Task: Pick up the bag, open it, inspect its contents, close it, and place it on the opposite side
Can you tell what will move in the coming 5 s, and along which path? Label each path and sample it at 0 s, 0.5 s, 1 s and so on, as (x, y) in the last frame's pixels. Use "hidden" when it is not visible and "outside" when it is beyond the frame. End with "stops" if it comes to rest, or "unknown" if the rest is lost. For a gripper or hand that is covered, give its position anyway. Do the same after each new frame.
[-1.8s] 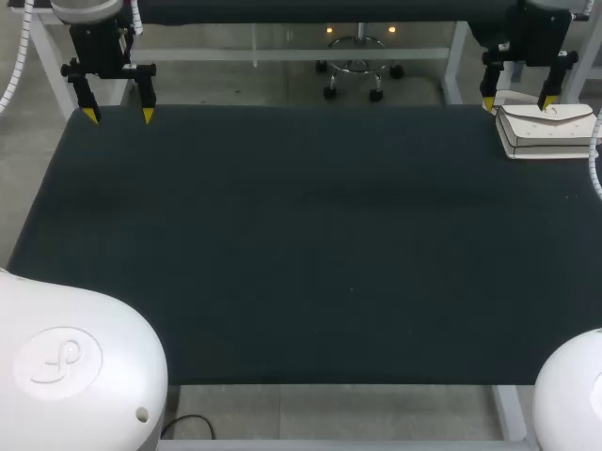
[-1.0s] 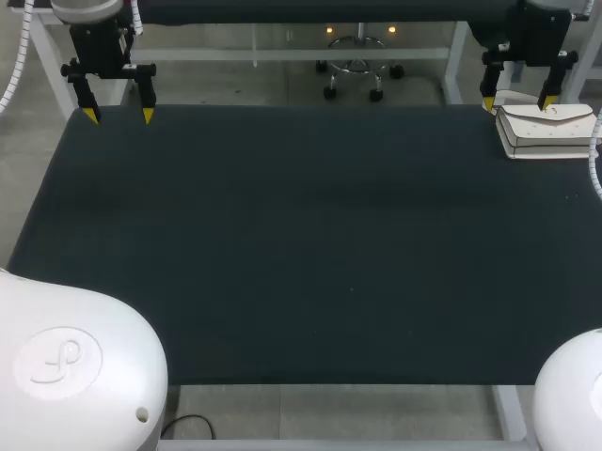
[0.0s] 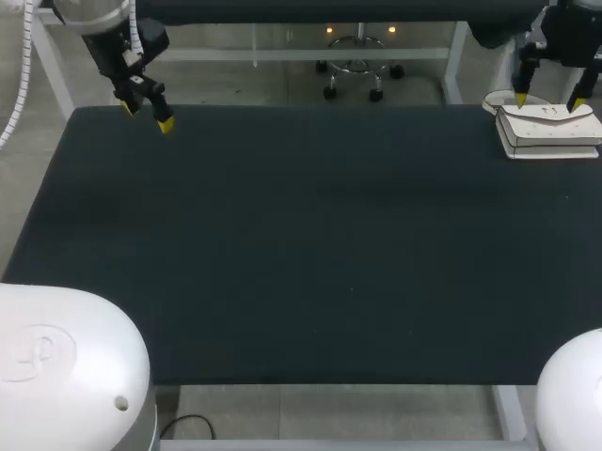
robot's left gripper: (151, 115) (177, 128) (187, 142) (201, 140) (211, 144) stops
robot's right gripper: (549, 104) (580, 103) (600, 108) outside outside outside outside outside outside outside (600, 128)

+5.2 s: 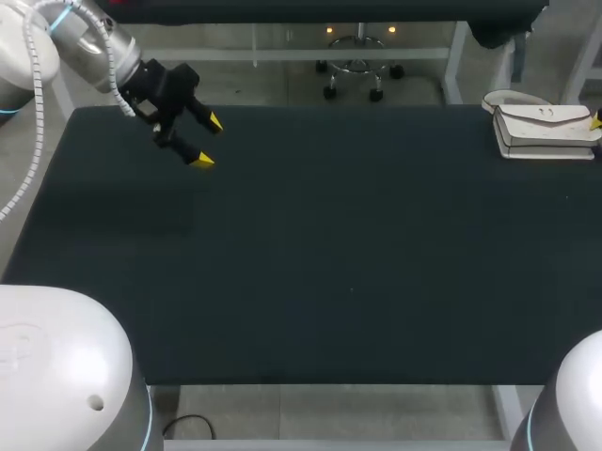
white handbag: (545, 129) (534, 132) (523, 136) (519, 139) (515, 142) (511, 144) (505, 147) (499, 149) (487, 154) (468, 165) (441, 184)
robot's right gripper: (598, 128) (589, 131) (576, 136) (566, 144) (564, 144) (559, 145) (556, 147) (554, 147) (534, 152) (515, 154) (487, 163)

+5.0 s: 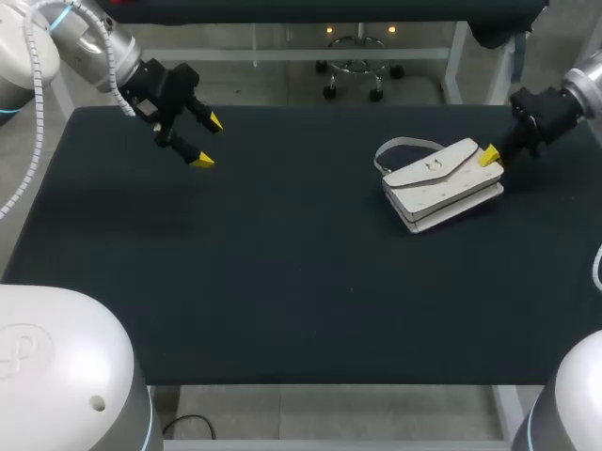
white handbag: (441, 184) (438, 193) (434, 200) (426, 203) (403, 208) (381, 210) (357, 204) (342, 209) (336, 211) stops
robot's right gripper: (487, 163) (481, 170) (479, 181) (478, 184) (446, 201) (430, 205) (405, 206) (390, 209) (384, 214) (385, 210) (402, 206)

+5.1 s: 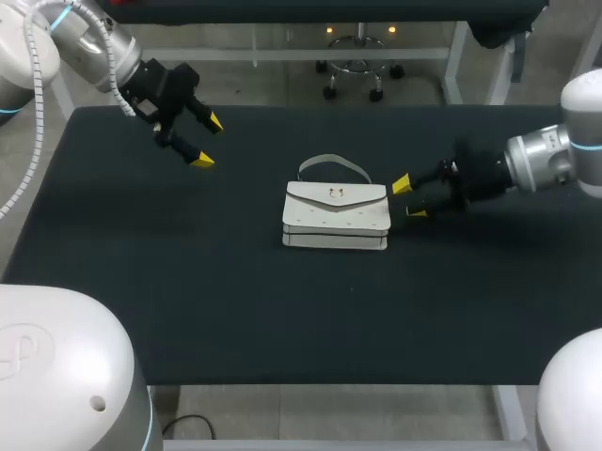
robot's left gripper: (211, 143) (211, 143) (211, 143) (211, 143) (231, 133) (251, 135) (253, 138) (263, 152) (271, 157) (277, 160) (280, 161)
robot's right gripper: (407, 201) (418, 183) (405, 183) (402, 185) (390, 198) (379, 214) (369, 219) (366, 230) (369, 229) (366, 225) (370, 223)

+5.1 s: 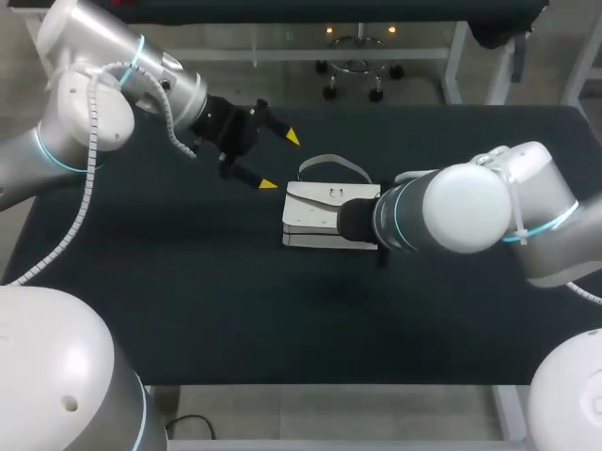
robot's left gripper: (281, 161) (282, 163) (287, 160) (296, 174) (300, 194) (305, 197) (308, 199) (314, 198) (316, 197) (317, 182) (319, 174)

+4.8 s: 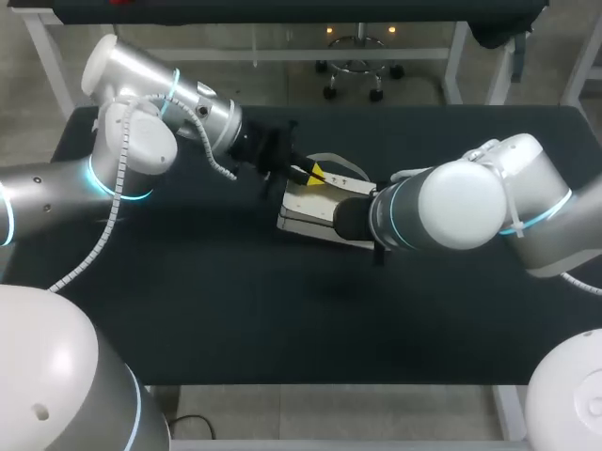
white handbag: (332, 204) (332, 205) (332, 204) (332, 207) (332, 207) (332, 207) (332, 207) (332, 205) (332, 203) (330, 198) (328, 191)
robot's left gripper: (318, 177) (319, 169) (316, 161) (318, 171) (322, 177) (326, 175) (325, 178) (328, 174) (327, 173) (327, 168) (326, 152)

